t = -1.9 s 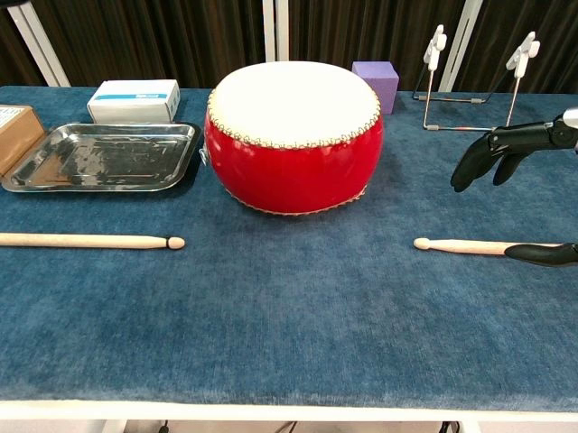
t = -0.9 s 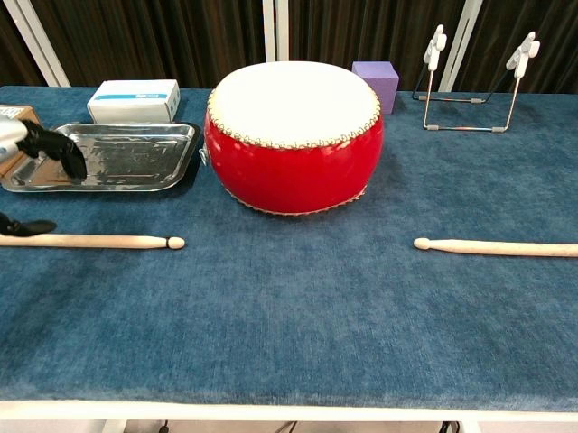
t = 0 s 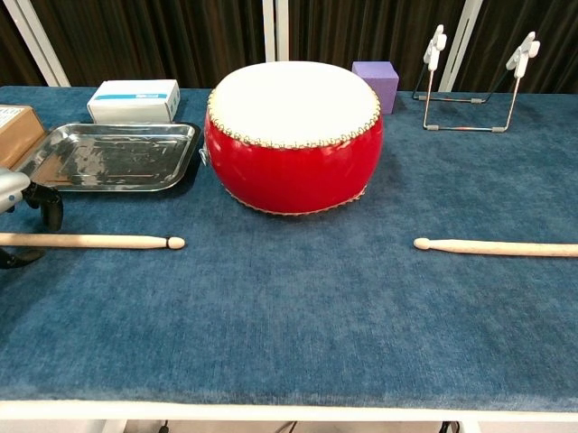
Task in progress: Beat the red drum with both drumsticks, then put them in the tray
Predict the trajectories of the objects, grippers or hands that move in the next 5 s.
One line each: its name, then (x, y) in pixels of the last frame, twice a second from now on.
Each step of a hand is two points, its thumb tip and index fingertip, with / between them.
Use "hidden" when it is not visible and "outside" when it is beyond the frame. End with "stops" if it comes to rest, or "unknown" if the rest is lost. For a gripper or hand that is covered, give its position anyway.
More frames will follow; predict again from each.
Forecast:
wooden drumstick with black band: (87, 241) (85, 237) (97, 215) (124, 192) (143, 188) (136, 193) (134, 190) (126, 159) (126, 97) (146, 75) (161, 57)
plain wooden drumstick: (511, 249) (511, 249) (511, 249) (511, 249) (511, 249) (511, 249) (511, 244) (513, 201) (501, 93) (431, 63) (418, 69)
left robot hand: (44, 253)/(55, 229) (41, 243)/(48, 231) (48, 229)/(53, 215) (69, 213)/(74, 197) (84, 207)/(90, 190) (79, 212)/(85, 196) (75, 209)/(82, 193) (66, 180)/(72, 164) (73, 114)/(77, 98) (92, 82)/(97, 66) (106, 65)/(111, 48)
right robot hand: outside outside outside outside (569, 252)/(557, 233) (560, 258)/(551, 242) (556, 255)/(552, 240) (560, 238)/(555, 223) outside (482, 70)/(476, 52) (468, 70)/(462, 54)

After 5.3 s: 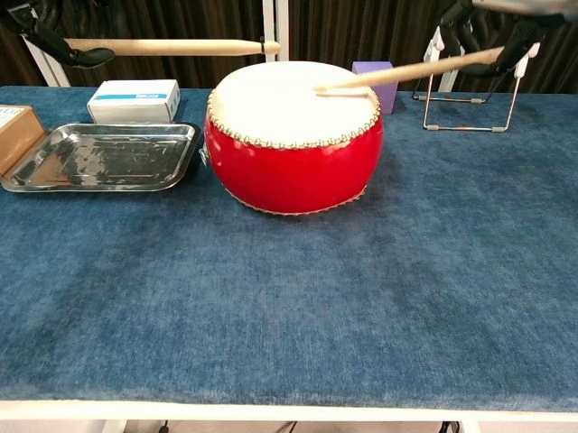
wooden drumstick with black band: (170, 47) (177, 74) (129, 45) (88, 73) (99, 119) (107, 143) stops
plain wooden drumstick: (411, 72) (409, 57) (405, 86) hidden (506, 2) (462, 49) (382, 49) (323, 45) (291, 41) (277, 42) (274, 43)
left robot hand: (115, 54)/(120, 37) (122, 82)/(127, 65) (77, 52)/(82, 35) (44, 80)/(47, 65) (59, 124)/(62, 112) (62, 126)/(86, 100) (56, 97)/(81, 47) (129, 61)/(144, 28) (193, 60)/(204, 32) (206, 53)/(212, 32) (206, 46)/(210, 30)
right robot hand: (459, 70)/(453, 55) (460, 60)/(455, 43) (453, 89)/(447, 75) outside (556, 17)/(553, 0) (520, 62)/(513, 44) (443, 60)/(437, 43) (384, 54)/(378, 36) (343, 48)/(338, 31) (327, 51)/(321, 34) (320, 54)/(315, 35)

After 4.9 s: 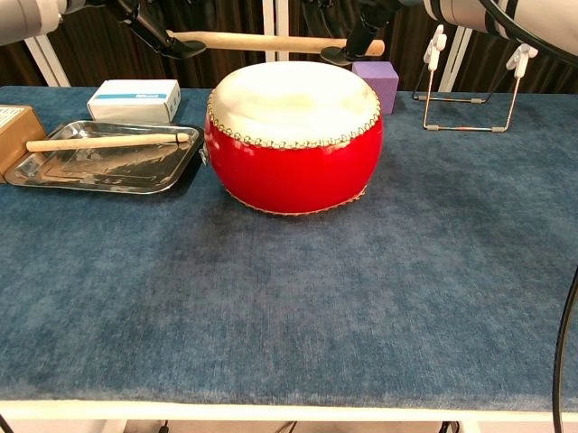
wooden drumstick with black band: (107, 142) (107, 142) (107, 142) (107, 142) (107, 142) (107, 142) (108, 141) (109, 139) (103, 147) (96, 157) (107, 145)
plain wooden drumstick: (275, 43) (270, 49) (260, 57) (234, 43) (169, 10) (65, 10) (63, 41) (88, 67) (92, 76) (86, 99) (62, 131)
metal tray: (109, 157) (109, 157) (109, 157) (109, 157) (109, 157) (109, 157) (109, 157) (109, 156) (109, 155) (112, 151) (119, 143)
left robot hand: (206, 46)/(210, 30) (208, 48)/(210, 32) (206, 48)/(207, 32) (201, 44)/(202, 29) outside outside outside (73, 44)/(70, 28) (82, 62)/(80, 46) (87, 75)/(84, 58) outside
right robot hand: (321, 53)/(316, 35) (324, 61)/(311, 34) (335, 67)/(314, 19) (373, 48)/(355, 0) (449, 24)/(431, 0) (509, 39)/(506, 0) (536, 60)/(544, 2) (543, 76)/(559, 8) (548, 81)/(568, 15) (553, 81)/(573, 18) outside

